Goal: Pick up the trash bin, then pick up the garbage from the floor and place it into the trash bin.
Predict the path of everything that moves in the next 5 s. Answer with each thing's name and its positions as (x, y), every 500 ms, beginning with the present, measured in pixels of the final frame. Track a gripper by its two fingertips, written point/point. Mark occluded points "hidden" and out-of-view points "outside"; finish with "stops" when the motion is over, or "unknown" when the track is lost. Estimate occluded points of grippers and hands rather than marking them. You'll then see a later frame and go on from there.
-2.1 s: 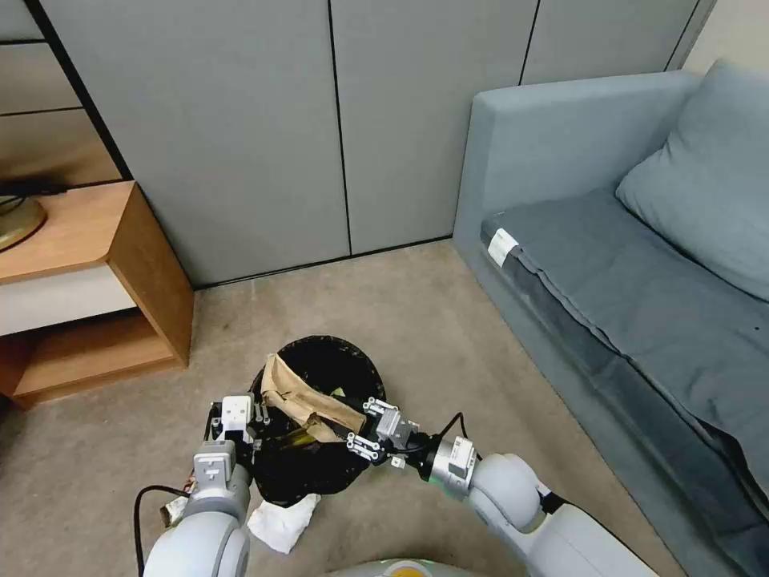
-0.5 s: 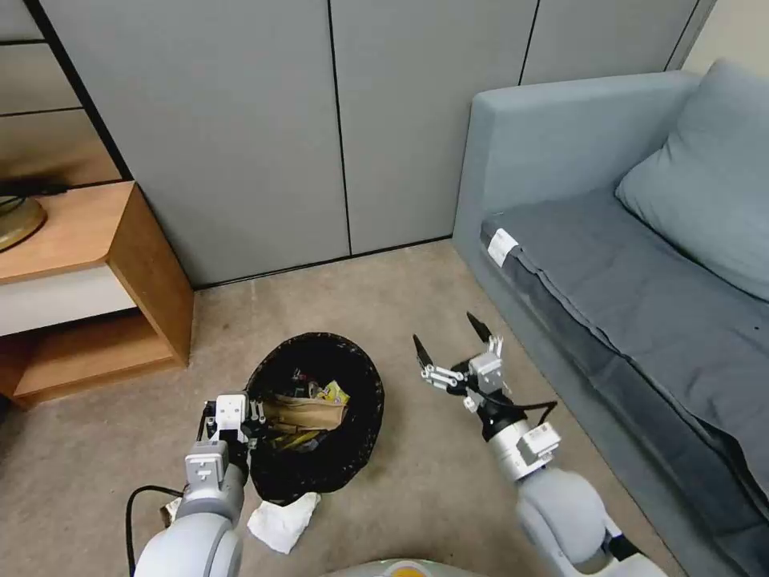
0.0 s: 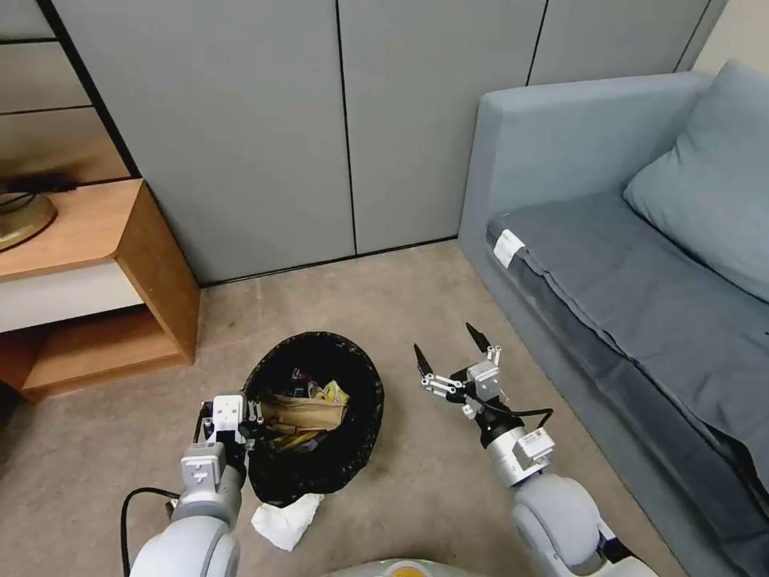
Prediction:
white tissue: (287, 517) (316, 501) (368, 481) (421, 478) (472, 491) (482, 494) (482, 494) (482, 494) (485, 495) (487, 497) (479, 486)
colorful snack wrapper: (195, 488) hidden hidden (388, 399) (434, 404) (446, 405) stops
white plastic bottle: hidden hidden hidden (244, 502) (275, 493) (283, 492) stops
robot's right gripper: (467, 326)/(416, 347) (464, 326)/(414, 348) (460, 328)/(411, 351) (455, 337)/(407, 363) (457, 346)/(411, 374) (452, 378)/(414, 417) (470, 437)/(439, 476) (494, 456)/(466, 491) (493, 467)/(471, 494) (492, 493)/(486, 500) (495, 497)/(494, 497)

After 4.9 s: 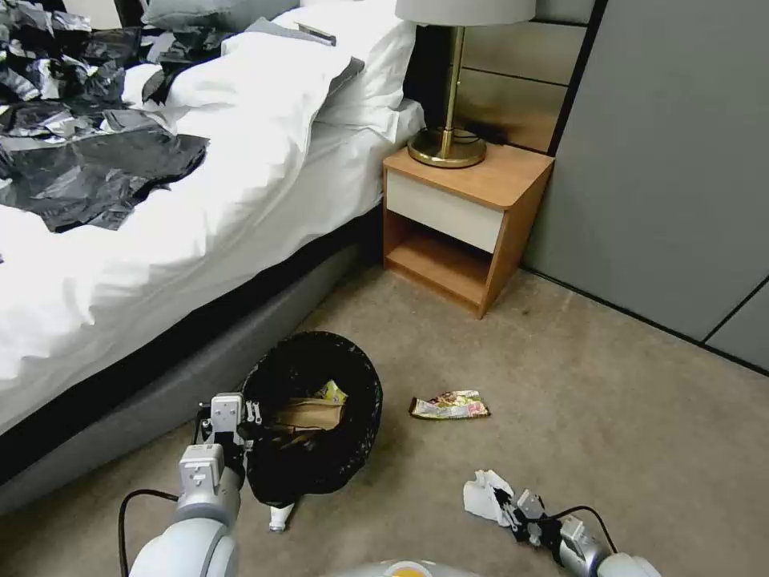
black trash bin: (312, 417) (317, 421) (321, 424) (324, 425) (326, 425) (327, 424) (325, 423) (321, 420) stops
white tissue: (489, 498) (439, 442) (390, 385) (362, 378) (350, 403) (337, 428) (330, 435) (328, 432) stops
white plastic bottle: (286, 495) (282, 501) (279, 507) stops
robot's left gripper: (249, 383)/(250, 383) (250, 382)/(251, 382) (260, 389)/(261, 389) (266, 390)/(267, 390) (268, 391)/(269, 391) (269, 388)/(269, 388) (267, 388)/(268, 388) (258, 385)/(259, 385) stops
robot's right gripper: (496, 500)/(496, 500) (469, 424)/(469, 424) (392, 343)/(392, 343) (371, 375)/(371, 375) (346, 391)/(346, 392) (346, 384)/(332, 405) (361, 374)/(330, 421) (435, 302)/(383, 342) (483, 353)/(430, 378) (484, 344)/(439, 371) (453, 398)/(444, 445)

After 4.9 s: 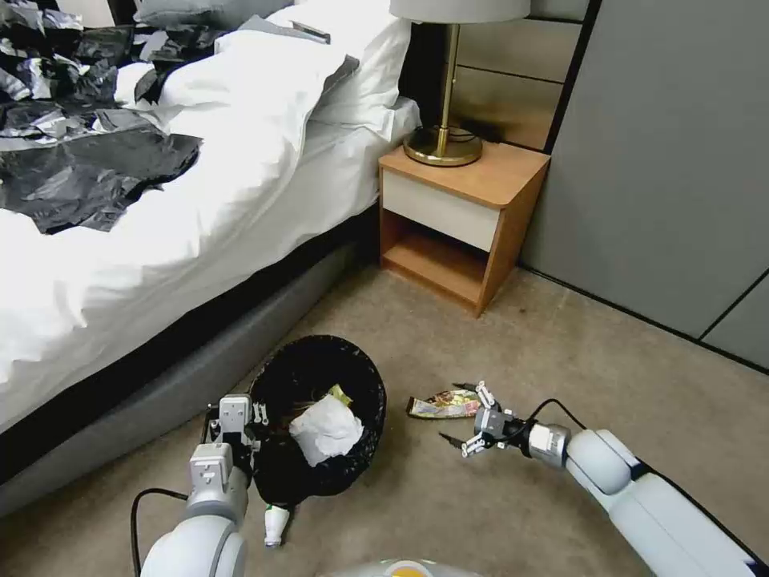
colorful snack wrapper: (446, 405) (446, 405) (444, 404) (444, 402) (445, 394) (447, 386) (379, 363) (333, 360) (321, 390) (312, 419) (310, 427)
robot's right gripper: (454, 386)/(441, 433) (455, 405)/(445, 449) (449, 382)/(436, 421) (438, 394)/(430, 416) (434, 407)/(433, 409) (439, 388)/(439, 389) (395, 296)/(395, 296) (303, 375)/(303, 375) (297, 393)/(296, 394) (323, 379)/(300, 407) (340, 361)/(299, 414)

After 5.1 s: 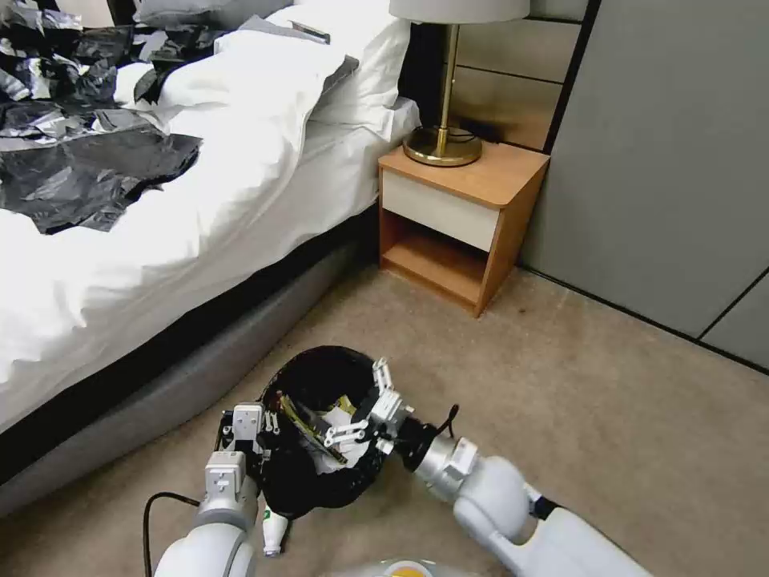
white plastic bottle: (276, 518) (276, 518) (279, 517) (294, 507) (326, 493) (367, 480) (421, 477) (457, 484) (457, 484) (455, 474) (455, 470)
robot's right gripper: (342, 351)/(300, 405) (441, 286)/(383, 318) (453, 328)/(400, 354) (458, 325)/(405, 350) (456, 327)/(404, 351) (456, 333)/(404, 359) (455, 339)/(404, 365) (454, 343)/(404, 371) (458, 337)/(407, 362) stops

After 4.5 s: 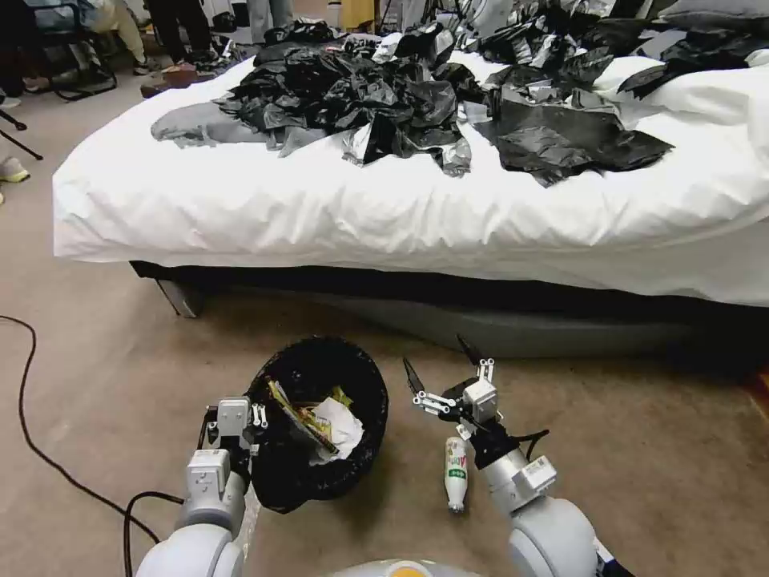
white plastic bottle: (455, 474) (455, 470) (455, 467) (454, 464) (454, 464) (454, 464) (455, 464) (459, 461) (459, 456) (423, 375) (372, 349)
robot's right gripper: (458, 337)/(406, 361) (458, 335)/(406, 359) (458, 333)/(407, 358) (462, 335)/(413, 360) (482, 389)/(438, 406) (485, 443)/(444, 456) (494, 447)/(454, 457) (477, 455)/(452, 462) (457, 451)/(448, 453) (443, 378)/(437, 381) (375, 317)/(369, 323)

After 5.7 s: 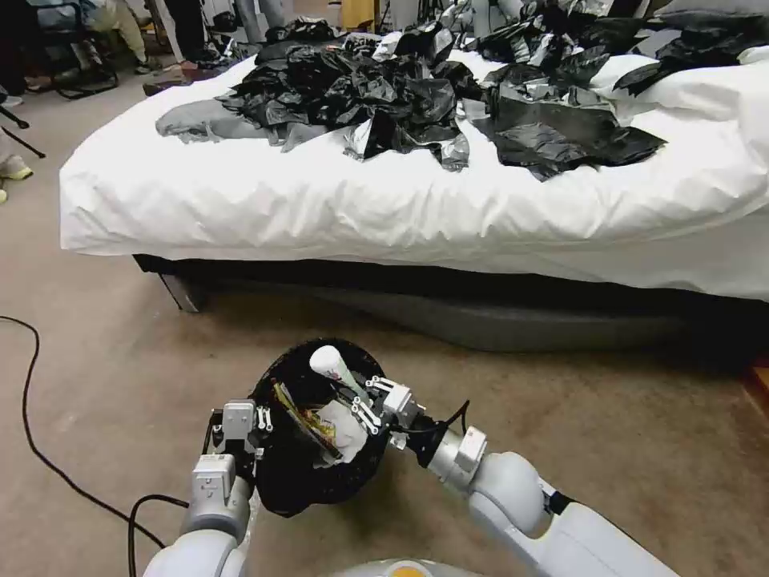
colorful snack wrapper: (308, 420) (306, 421) (303, 422) (300, 422) (298, 420) stops
white plastic bottle: (341, 375) (341, 412) (339, 441) (336, 441) (334, 440) stops
robot's right gripper: (337, 372)/(331, 379) (343, 362)/(318, 392) (356, 347)/(316, 398) (430, 279)/(370, 320) (460, 308)/(401, 338) (470, 328)/(416, 353) (476, 331)/(423, 354) stops

